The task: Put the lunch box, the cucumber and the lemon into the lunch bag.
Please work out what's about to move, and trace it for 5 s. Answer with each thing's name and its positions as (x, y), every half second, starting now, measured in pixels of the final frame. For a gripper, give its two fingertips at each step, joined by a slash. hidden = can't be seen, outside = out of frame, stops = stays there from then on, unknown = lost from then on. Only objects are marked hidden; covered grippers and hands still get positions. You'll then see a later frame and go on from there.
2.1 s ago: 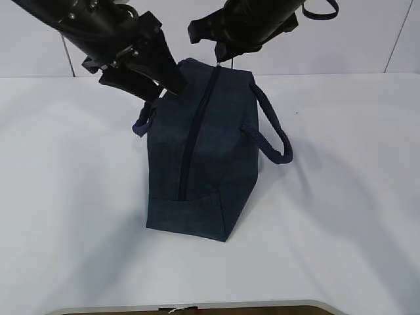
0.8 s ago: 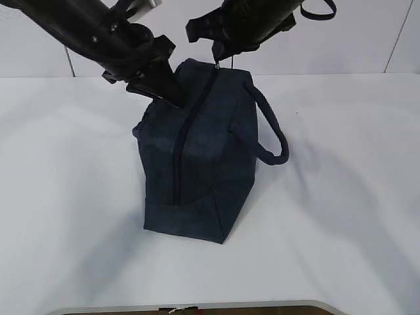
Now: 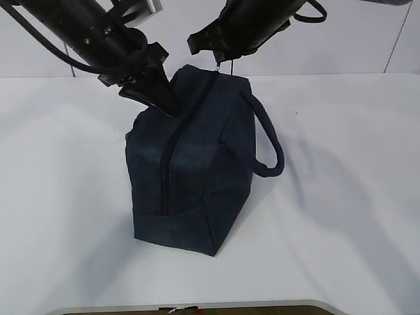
dark blue lunch bag: (192, 160) (193, 163) (192, 166) (190, 167) (188, 169) (186, 170) (185, 170) (185, 170) (185, 170) (183, 169) (180, 170)
robot's left gripper: (182, 114)/(182, 114) (189, 121)/(189, 121) (187, 122)/(187, 122) (184, 124)/(184, 124) (183, 127)/(183, 127) (181, 124)/(181, 124) (176, 123)/(181, 125) (177, 90)/(192, 92) (182, 76)/(201, 78) (189, 91)/(194, 91) (190, 92)/(192, 92)
robot's right gripper: (220, 56)/(220, 56) (233, 66)/(233, 66) (229, 79)/(229, 78) (230, 86)/(231, 86) (225, 92)/(225, 92) (234, 100)/(235, 100) (229, 90)/(229, 90) (225, 93)/(225, 93) (224, 94)/(225, 94) (224, 94)/(225, 94) (230, 100)/(230, 100)

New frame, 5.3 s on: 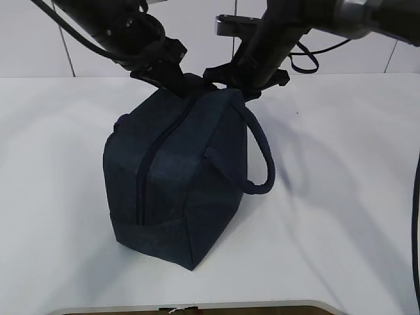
dark blue lunch bag: (178, 171) (176, 173) (174, 175) (172, 176) (169, 179) stops
robot's left gripper: (189, 92)/(191, 92) (189, 93)/(191, 94) (188, 96)/(190, 96) (186, 98)/(188, 98) (173, 104)/(186, 105) (151, 101)/(168, 100) (130, 86)/(153, 82) (108, 42)/(132, 33) (78, 26)/(103, 21) outside outside/(5, 12)
robot's right gripper: (230, 107)/(230, 107) (230, 111)/(230, 111) (231, 115)/(236, 115) (227, 76)/(246, 73) (245, 41)/(266, 37) (284, 44)/(307, 36) (289, 33)/(312, 24) (289, 33)/(312, 24) (294, 20)/(318, 11) outside (347, 20)/(377, 13)

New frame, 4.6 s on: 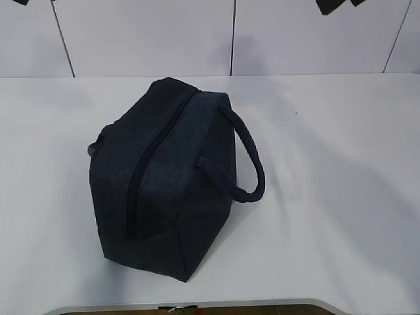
robot's right gripper: (322, 4)/outside (350, 22)/(379, 14) (399, 48)/outside outside outside stops

